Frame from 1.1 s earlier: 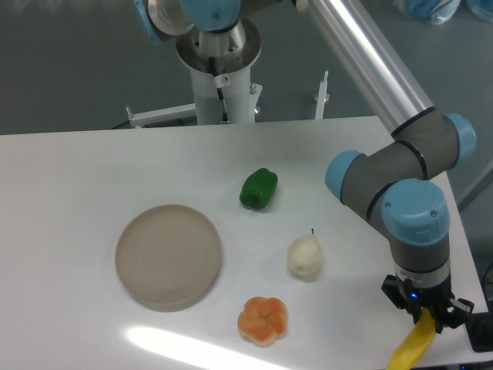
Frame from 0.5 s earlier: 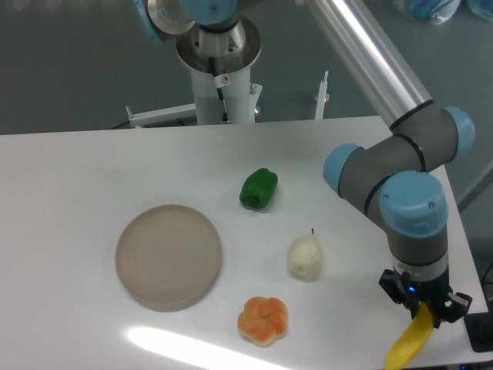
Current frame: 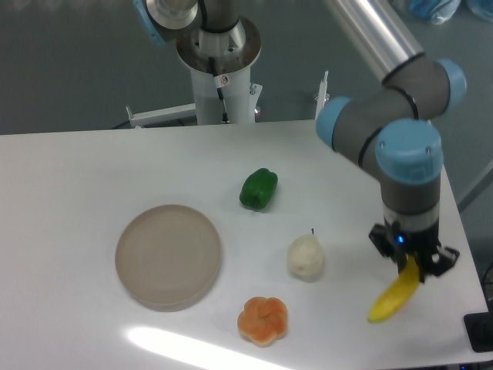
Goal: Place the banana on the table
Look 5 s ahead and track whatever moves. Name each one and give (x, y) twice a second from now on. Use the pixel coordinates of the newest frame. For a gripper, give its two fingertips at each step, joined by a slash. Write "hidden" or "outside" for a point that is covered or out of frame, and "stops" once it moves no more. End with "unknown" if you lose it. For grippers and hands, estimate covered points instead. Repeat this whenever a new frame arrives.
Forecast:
yellow banana: (402, 285) (396, 225) (385, 200) (364, 195) (355, 196) (350, 197) stops
gripper: (422, 280)/(405, 273) (417, 215)/(403, 207) (406, 195)/(395, 186) (381, 192)/(370, 184) (371, 194)/(361, 186) (366, 195)/(356, 187) (363, 195)/(353, 187) (364, 195)/(353, 187) (371, 199)/(352, 184) (388, 209)/(354, 186) (413, 231)/(371, 211)

